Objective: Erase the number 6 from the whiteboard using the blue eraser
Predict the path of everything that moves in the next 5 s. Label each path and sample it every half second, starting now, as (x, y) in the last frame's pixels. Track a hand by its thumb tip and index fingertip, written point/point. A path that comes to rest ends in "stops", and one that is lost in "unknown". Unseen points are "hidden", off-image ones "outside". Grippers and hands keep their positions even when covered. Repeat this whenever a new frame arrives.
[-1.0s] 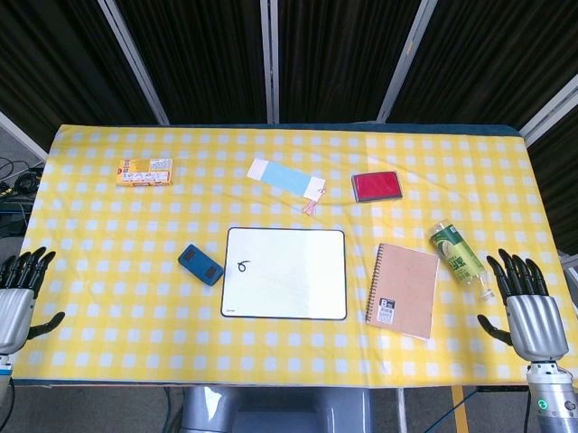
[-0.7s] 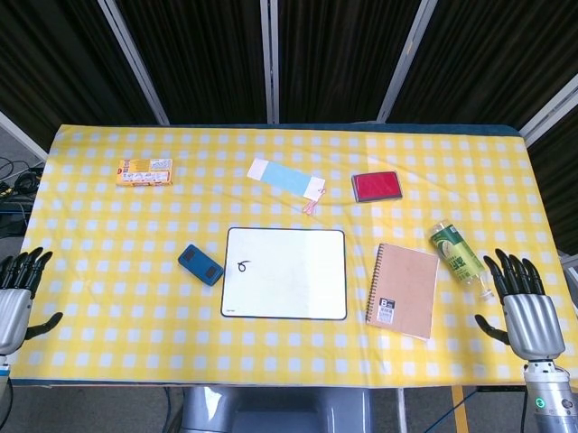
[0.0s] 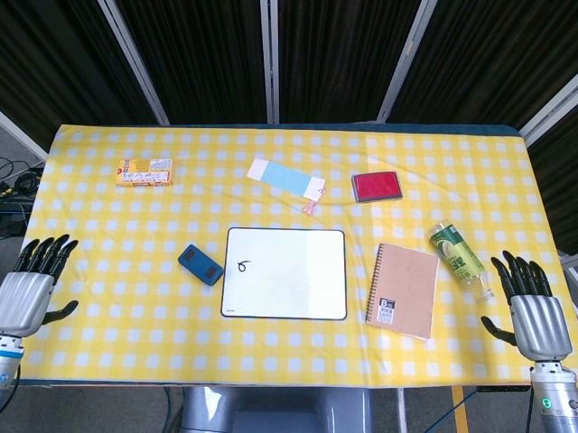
blue eraser: (201, 265) (201, 265) (201, 265) (201, 265) (201, 265) (204, 263) (212, 257) (241, 257) (264, 265) (256, 263) (253, 261)
left robot hand: (77, 302)/(77, 242) (109, 281)/(133, 236) (146, 275)/(176, 239) (170, 277)/(200, 244) (187, 278)/(215, 248) (200, 276)/(224, 249) (209, 272)/(230, 243) (239, 273)/(257, 244) (263, 280)/(281, 252) (255, 278)/(273, 249) (253, 276)/(270, 247)
right robot hand: (482, 318)/(492, 258) (484, 314)/(497, 254) (483, 313)/(498, 253) (484, 312)/(500, 252) (483, 311)/(500, 251) (487, 309)/(506, 249) (493, 307)/(516, 246) (494, 304)/(520, 243) stops

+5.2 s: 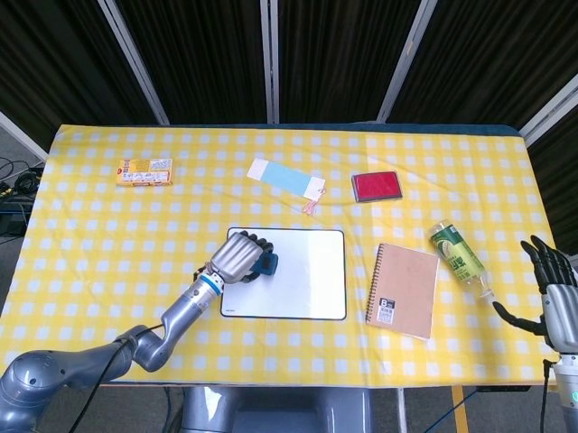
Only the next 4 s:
blue eraser: (256, 261) (274, 263) (254, 256) (256, 260) (264, 264) (262, 260) (217, 253) (202, 258) (209, 259)
left robot hand: (255, 276)/(272, 247) (273, 279)/(290, 250) (254, 272)/(270, 243) (256, 275)/(273, 246) (263, 280)/(280, 251) (260, 276)/(277, 246) (216, 269)/(232, 239) (193, 276)/(211, 239) (190, 281)/(209, 231)

